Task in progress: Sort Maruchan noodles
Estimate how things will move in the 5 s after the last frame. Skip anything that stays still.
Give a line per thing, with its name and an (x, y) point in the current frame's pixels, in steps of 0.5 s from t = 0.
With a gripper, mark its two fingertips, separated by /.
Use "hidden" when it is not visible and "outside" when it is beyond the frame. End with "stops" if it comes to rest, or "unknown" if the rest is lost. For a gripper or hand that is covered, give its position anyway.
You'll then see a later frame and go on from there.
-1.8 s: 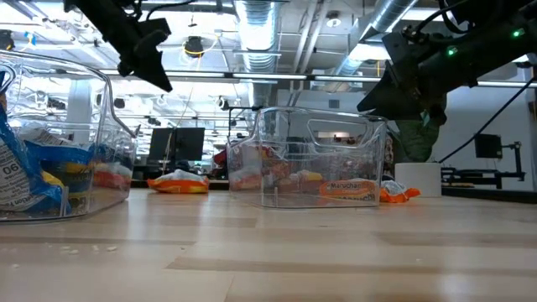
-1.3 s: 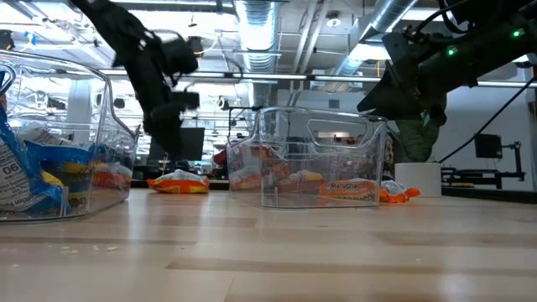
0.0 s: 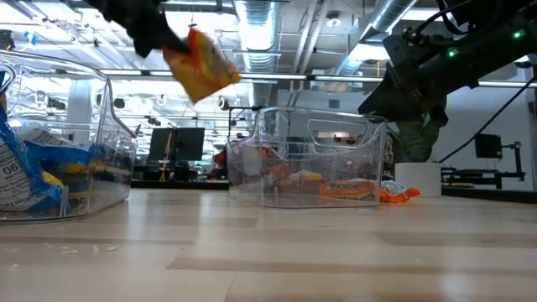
orange Maruchan noodle packet: (201, 65) (249, 124) (287, 170) (287, 170) (300, 169) stops
orange Maruchan noodle packet: (369, 190) (369, 190) (369, 190) (369, 190) (377, 191) (378, 191) (380, 190) (382, 188) (377, 168) (340, 88) (299, 99)
clear plastic bin: (310, 158) (310, 158) (310, 158) (310, 158) (323, 156) stops
robot's left gripper: (188, 60)/(188, 60) (245, 39)/(245, 38) (267, 65)/(268, 54) (203, 1)/outside (180, 6)/outside (180, 9)/outside (180, 13)/outside (181, 16)/outside (182, 15)/outside (183, 17)/outside (183, 18)/outside
robot's right gripper: (358, 108)/(368, 118) (358, 107)/(367, 117) (358, 108)/(368, 118) (372, 151)/(385, 157) (364, 169)/(379, 170) (370, 153)/(385, 154) (411, 171)/(417, 168) (399, 195)/(401, 188) (408, 184)/(408, 183) (365, 65)/(365, 65) (326, 88)/(326, 88)

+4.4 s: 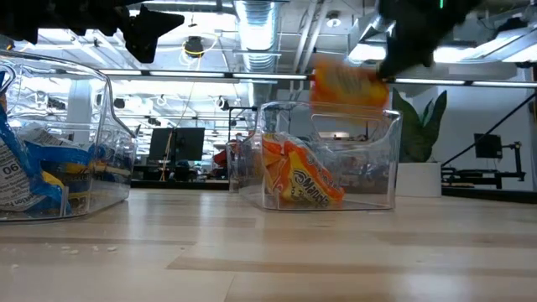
orange Maruchan noodle packet: (349, 90) (302, 82) (287, 165) stops
orange Maruchan noodle packet: hidden hidden hidden hidden hidden hidden hidden hidden (415, 32) (341, 89) (335, 148)
robot's left gripper: (182, 16)/outside (183, 18)/outside (183, 21)/outside (184, 27)/(171, 7) (184, 28)/(172, 8) (185, 32)/(175, 14) (185, 33)/(175, 15) (185, 34)/(175, 16) (185, 33)/(175, 15) (166, 1)/outside (151, 1)/outside
robot's right gripper: (378, 99)/(378, 99) (331, 66)/(331, 66) (307, 113)/(315, 115) (443, 22)/(448, 54) outside outside outside outside outside (316, 47)/(316, 47) (337, 109)/(341, 106)

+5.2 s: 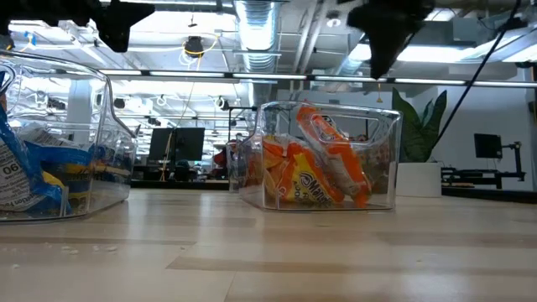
robot's left gripper: (153, 6)/outside (152, 14)/outside (129, 14)/(122, 7) (120, 46)/(120, 46) (120, 44)/(120, 44) (115, 67)/(115, 67) (125, 70)/(125, 70) (128, 76)/(128, 76) stops
robot's right gripper: (369, 85)/(375, 80) (421, 112)/(429, 113) (352, 79)/(352, 80) (345, 88)/(345, 88) (398, 72)/(398, 73) (416, 81)/(416, 81) (419, 93)/(418, 94) stops

